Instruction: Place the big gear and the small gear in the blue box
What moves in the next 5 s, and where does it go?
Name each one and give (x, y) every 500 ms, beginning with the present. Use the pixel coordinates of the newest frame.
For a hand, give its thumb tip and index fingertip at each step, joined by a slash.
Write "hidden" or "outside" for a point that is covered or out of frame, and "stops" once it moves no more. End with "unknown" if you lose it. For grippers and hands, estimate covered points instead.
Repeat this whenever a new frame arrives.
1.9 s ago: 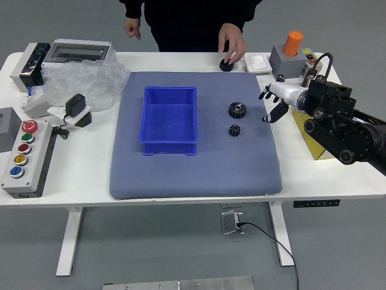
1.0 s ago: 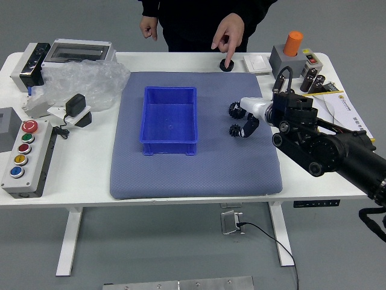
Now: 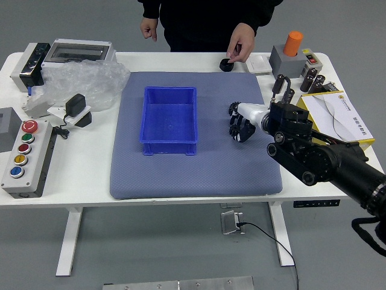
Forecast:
white and black robot hand: (236, 140)/(231, 126) (235, 139)/(231, 128) (234, 140)/(232, 129) (237, 139)/(233, 128) (238, 135)/(234, 123) (239, 133)/(235, 120) (232, 135)/(233, 118) (227, 137)/(232, 119) (227, 137)/(232, 121) (235, 137)/(233, 124) (236, 140)/(232, 128)
human hand on the left: (155, 41)/(150, 37) (154, 44)/(148, 40) (153, 47)/(159, 44) (153, 53)/(164, 49) stops
human hand on the right: (228, 57)/(229, 62) (230, 58)/(232, 63) (226, 31)/(227, 42) (240, 45)/(249, 51) (245, 51)/(258, 54) (244, 51)/(258, 54) (244, 51)/(258, 54) (244, 51)/(258, 54) (244, 51)/(258, 54) (245, 50)/(258, 54) (249, 50)/(258, 54)

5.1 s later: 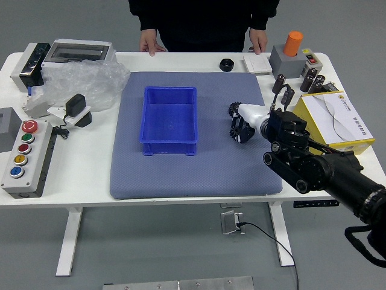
small black gear: (235, 132) (235, 130) (234, 118) (220, 102) (193, 99) (181, 108) (185, 119) (185, 131) (185, 137) stops
big black gear: (237, 110) (237, 110) (237, 110) (237, 110) (237, 110) hidden hidden (245, 120) stops
white and black robot hand: (236, 140)/(232, 129) (236, 137)/(233, 126) (234, 126)/(231, 114) (220, 111)/(217, 97) (195, 109)/(191, 94) (182, 116)/(179, 102) (185, 119)/(183, 102) (181, 116)/(183, 90) (202, 120)/(206, 92) (226, 122)/(230, 98) (236, 118)/(240, 97)
human hand on the left: (152, 56)/(165, 51) (152, 56)/(165, 51) (152, 56)/(165, 51) (151, 55)/(164, 51) (145, 52)/(156, 49) (143, 44)/(154, 43) (147, 41)/(157, 39) (136, 48)/(148, 47) (133, 54)/(147, 51) (136, 55)/(147, 51) (136, 56)/(147, 51)
human hand on the right: (250, 50)/(258, 54) (250, 49)/(259, 54) (247, 49)/(258, 53) (241, 45)/(252, 47) (238, 58)/(248, 62) (240, 93)/(255, 105) (241, 88)/(250, 96) (228, 50)/(234, 53) (221, 37)/(229, 46) (223, 40)/(234, 53) (225, 43)/(237, 55)

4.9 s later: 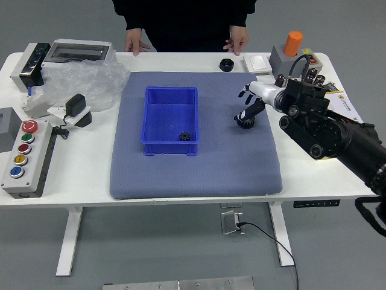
white and black robot hand: (235, 118)/(239, 97) (241, 118)/(243, 98) (244, 123)/(247, 104) (241, 127)/(246, 110) (241, 126)/(246, 113) (242, 127)/(247, 115) (242, 127)/(248, 115) (243, 126)/(249, 115) (247, 121)/(249, 108) (247, 123)/(249, 111) (237, 119)/(250, 106)
human hand on the right: (226, 42)/(237, 55) (218, 49)/(236, 56) stops

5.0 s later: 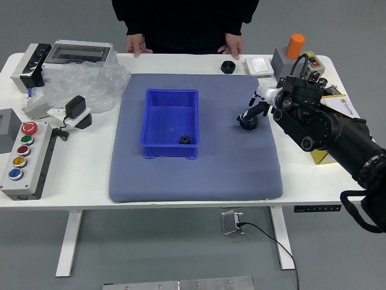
big black gear: (249, 121) (249, 121) (249, 121) (248, 121) (248, 120) (248, 118) (247, 109) (226, 88) (196, 85) (191, 97) (198, 105)
white and black robot hand: (237, 119)/(250, 106) (238, 123)/(250, 106) (238, 127)/(250, 108) (239, 129)/(249, 114) (242, 128)/(249, 113) (243, 126)/(249, 112) (242, 117)/(248, 102) (222, 98)/(227, 80) (193, 96)/(195, 76) (188, 108)/(190, 88) (195, 115)/(198, 96)
human hand on the left: (136, 57)/(151, 52) (136, 57)/(151, 52) (136, 57)/(151, 52) (136, 57)/(151, 52) (136, 57)/(151, 52) (136, 57)/(151, 52) (136, 57)/(151, 52) (136, 57)/(151, 52) (166, 53)/(175, 52) (198, 38)/(200, 40) (210, 33)/(207, 34)
human hand on the right: (218, 51)/(237, 59) (218, 50)/(237, 59) (218, 48)/(237, 59) (218, 48)/(237, 59) (218, 48)/(237, 59) (218, 49)/(236, 59) (218, 49)/(237, 59) (233, 49)/(241, 55) (281, 39)/(284, 41) (311, 42)/(314, 44) (310, 51)/(314, 54)

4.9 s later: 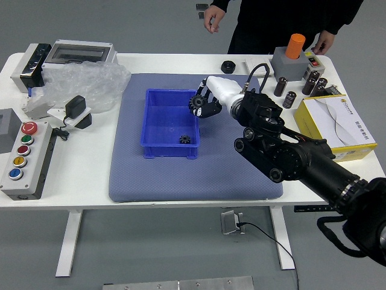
big black gear: (198, 104) (197, 107) (197, 109) (194, 111) (190, 114) (187, 116) (184, 119) (181, 121) (178, 123) (175, 126) (172, 128)
white and black robot hand: (195, 114)/(198, 95) (194, 117)/(197, 98) (194, 119)/(196, 100) (201, 116)/(204, 95) (209, 113)/(213, 91) (216, 109)/(221, 86) (223, 106)/(230, 82) (230, 103)/(238, 77) (237, 100)/(246, 73) (245, 97)/(255, 68) (252, 93)/(263, 64)
human hand on the left: (213, 31)/(211, 32) (194, 43)/(191, 43) (174, 34)/(168, 36) (171, 39)/(165, 42) (169, 44)/(162, 47) (166, 49)/(159, 53) (164, 54)/(155, 59) (161, 58)/(152, 65) (159, 63)/(149, 71) (157, 68)/(146, 77) (154, 73)/(142, 83)
human hand on the right: (314, 51)/(318, 55) (295, 48)/(299, 50) (283, 46)/(287, 47) (280, 49)/(285, 50) (277, 52)/(284, 54) (273, 55)/(282, 58) (270, 58)/(280, 62) (267, 61)/(278, 66) (264, 64)/(277, 70) (261, 67)/(275, 74) (258, 70)/(273, 77)

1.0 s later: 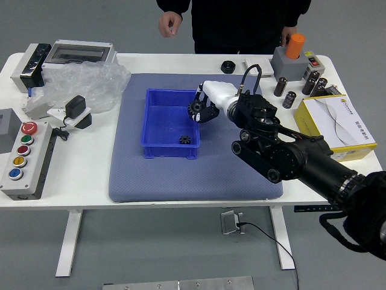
small black gear: (185, 140) (184, 140) (183, 140) (182, 140) (181, 140) (180, 141) (179, 141) (178, 141) stops
big black gear: (197, 109) (194, 111) (190, 114) (187, 116) (184, 119) (181, 121) (178, 123) (175, 126) (172, 128) (169, 131) (166, 133)
white and black robot hand: (194, 119)/(196, 100) (201, 116)/(204, 95) (209, 113)/(213, 91) (216, 109)/(221, 86) (223, 106)/(230, 82) (230, 103)/(238, 77) (237, 100)/(246, 73) (245, 97)/(255, 68) (252, 93)/(263, 64) (259, 90)/(271, 59) (266, 87)/(280, 55)
human hand on the left: (174, 34)/(168, 36) (171, 39)/(165, 42) (169, 44)/(162, 47) (166, 49)/(159, 53) (164, 54)/(155, 59) (161, 58)/(152, 65) (159, 63)/(149, 71) (157, 68)/(146, 77) (154, 73)/(142, 83) (152, 78)/(139, 89) (149, 83)/(136, 95)
human hand on the right: (283, 46)/(287, 47) (280, 49)/(285, 50) (277, 52)/(284, 54) (273, 55)/(282, 58) (270, 58)/(280, 62) (267, 61)/(278, 66) (264, 64)/(277, 70) (261, 67)/(275, 74) (258, 70)/(273, 77) (254, 74)/(271, 81) (251, 77)/(270, 85)

